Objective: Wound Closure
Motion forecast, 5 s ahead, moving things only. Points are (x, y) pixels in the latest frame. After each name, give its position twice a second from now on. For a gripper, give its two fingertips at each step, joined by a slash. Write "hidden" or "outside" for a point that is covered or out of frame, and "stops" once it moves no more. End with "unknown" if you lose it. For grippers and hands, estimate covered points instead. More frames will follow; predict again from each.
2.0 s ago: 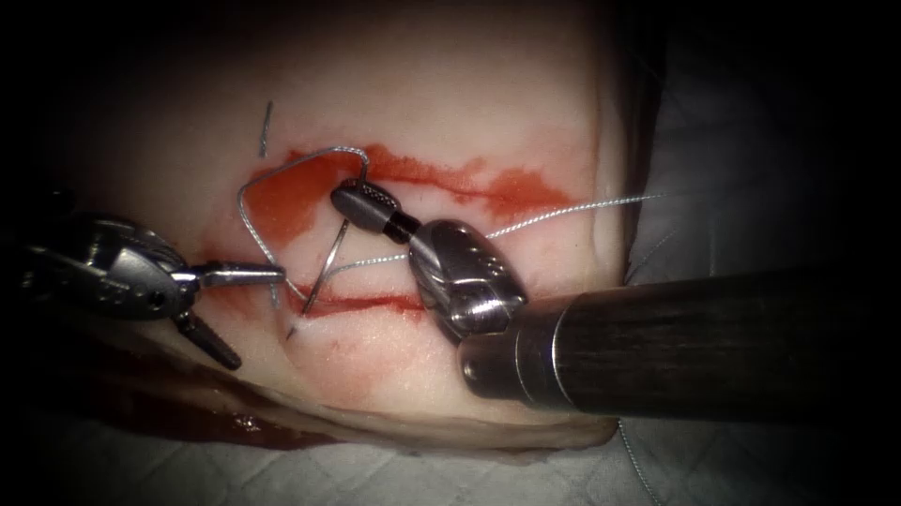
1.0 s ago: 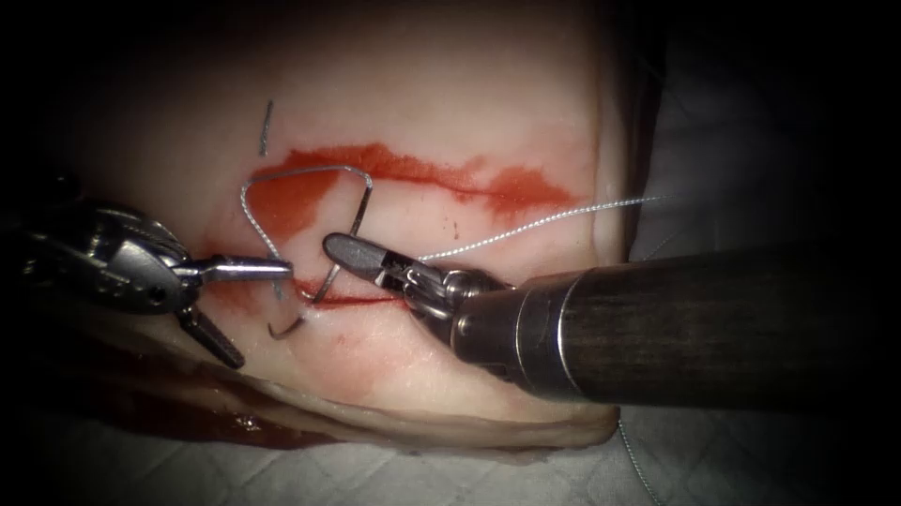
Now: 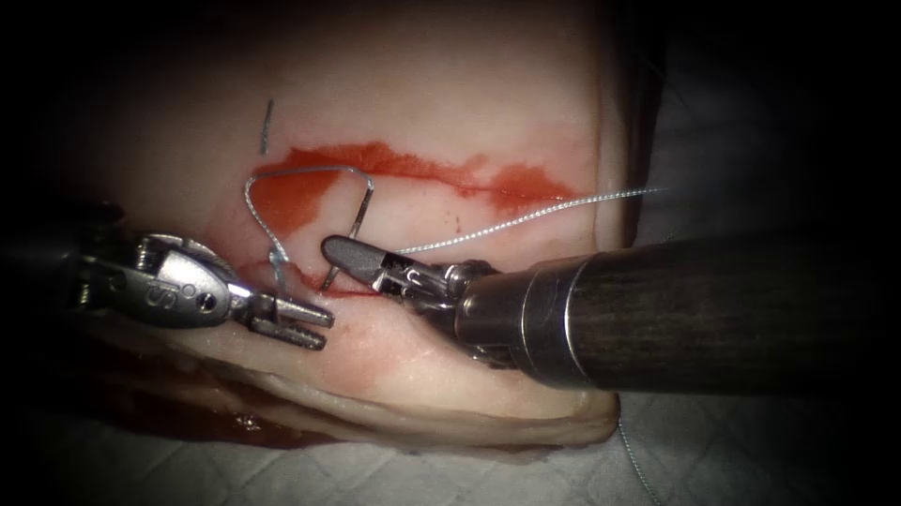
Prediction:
curved suture needle: (332, 271) (333, 280) (272, 260) (111, 204) (141, 82) hidden hidden (99, 70) (124, 82) stops
braided suture thread: (467, 238) (486, 221) (501, 210) (500, 186) (493, 141) (394, 239) (394, 277) (397, 290) (408, 295) stops
left gripper: (332, 320)/(324, 344) (363, 318)/(361, 332) (307, 231)/(312, 247) (120, 67)/(125, 82) (68, 11)/(73, 22) outside outside outside (85, 22)/(90, 34) stops
right gripper: (322, 245)/(328, 242) (305, 248)/(338, 211) (320, 212)/(367, 163) (308, 195)/(359, 143) (227, 236)/(231, 226) (244, 465)/(249, 453) outside (320, 474)/(332, 427) (347, 408)/(370, 378) (391, 332)/(397, 337) (351, 336)/(365, 361)

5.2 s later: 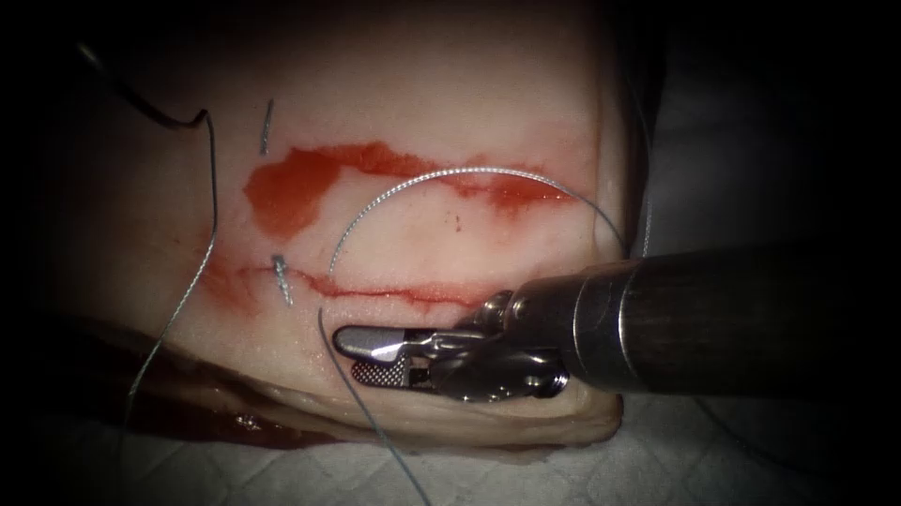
curved suture needle: (128, 86) (136, 91) (142, 96) (142, 101) (139, 109) (138, 108) (135, 108) (133, 107) (137, 109) (144, 111) (147, 114)
braided suture thread: (411, 298) (414, 300) (417, 302) (438, 297) (521, 274) (546, 277) (533, 290) (519, 304) (514, 309) (514, 316) (488, 326)
left gripper: (89, 22)/(94, 34) (99, 26)/(104, 37) (108, 29)/(113, 40) (111, 35)/(117, 46) (115, 50)/(121, 62) (112, 49)/(118, 60) (109, 47)/(115, 58) (107, 44)/(112, 56) (112, 46)/(118, 57) (121, 49)/(127, 60) (126, 51)/(131, 62)
right gripper: (335, 337)/(352, 371) (313, 315)/(329, 349) (302, 298)/(315, 328) (403, 261)/(405, 268) (697, 86)/(698, 93) outside outside outside (321, 231)/(324, 236) (329, 269)/(341, 296) (311, 294)/(325, 327)

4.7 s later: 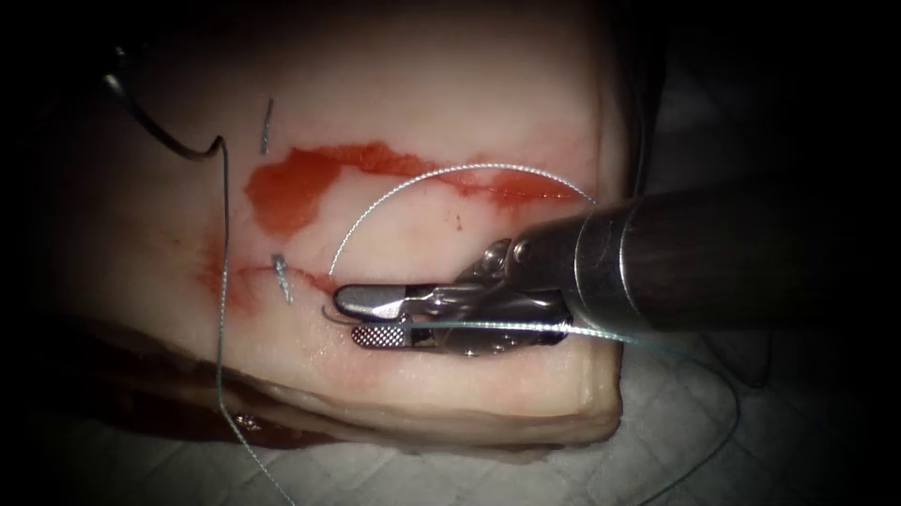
curved suture needle: (146, 112) (148, 115) (148, 116) (148, 117) (148, 118) (152, 120) (161, 124) stops
braided suture thread: (514, 320) (472, 330) (476, 304) (501, 274) (524, 273) (507, 302) stops
left gripper: (124, 49)/(129, 60) (127, 52)/(132, 63) (128, 53)/(133, 64) (128, 54)/(134, 65) (129, 55)/(135, 66) (137, 54)/(143, 66) (154, 54)/(159, 65) (160, 53)/(166, 65) stops
right gripper: (335, 295)/(352, 336) (294, 294)/(307, 320) (446, 198)/(452, 212) (538, 141)/(539, 148) outside outside (387, 202)/(404, 228) (385, 205)/(410, 231) (370, 245)/(397, 263) (352, 273)/(370, 285) (335, 301)/(342, 306)

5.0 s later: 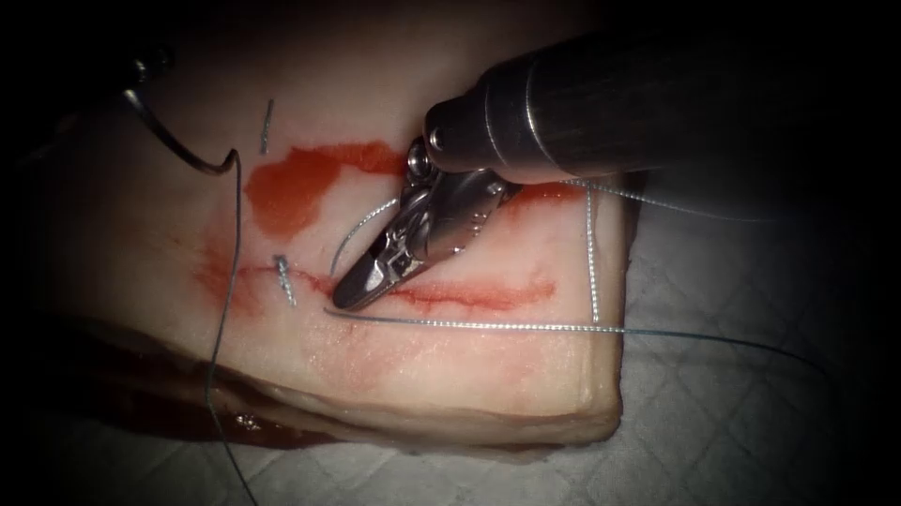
braided suture thread: (507, 299) (507, 316) (507, 310) (501, 282) (470, 254) (436, 267) (423, 263) (406, 262) (387, 267) stops
right gripper: (335, 301)/(342, 306) (329, 313)/(335, 319) (318, 315)/(326, 321) (425, 253)/(433, 259) (597, 157)/(601, 164) outside outside outside outside outside (382, 99)/(390, 61)

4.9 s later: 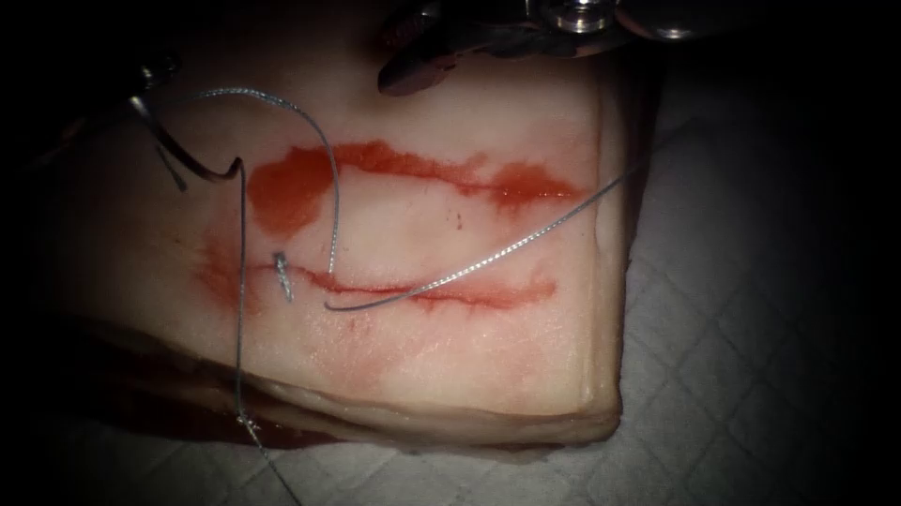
braided suture thread: (387, 267) (387, 268) (387, 269) (387, 270) (387, 270) (387, 270) (397, 266) (419, 259) (436, 256) (429, 274) (429, 281)
right gripper: (380, 87)/(386, 39) (392, 145)/(405, 147) (403, 204)/(424, 254) (418, 244)/(445, 333) (444, 214)/(472, 299) (464, 198)/(490, 277) (498, 215)/(517, 275) (568, 221)/(577, 255) (645, 227)/(646, 239) (749, 233)/(750, 240) (802, 236)/(803, 243)

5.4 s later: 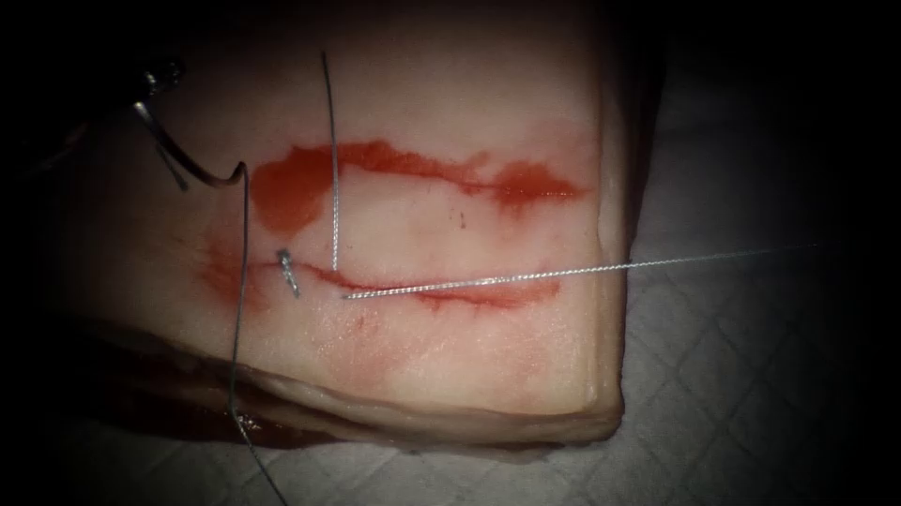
curved suture needle: (172, 142) (172, 144) (172, 145) (152, 172) (122, 211) hidden hidden hidden hidden hidden hidden
left gripper: (177, 63)/(183, 76) (178, 66)/(184, 79) (180, 70)/(185, 82) (174, 125)/(174, 139) (164, 248)/(147, 287) (190, 276)/(157, 370) (256, 183)/(217, 327) (311, 218)/(272, 367) (462, 183)/(449, 337) outside outside
right gripper: (845, 239)/(845, 246) (839, 245)/(839, 252) (834, 252)/(834, 259) (831, 256)/(831, 263) outside outside outside outside outside outside outside

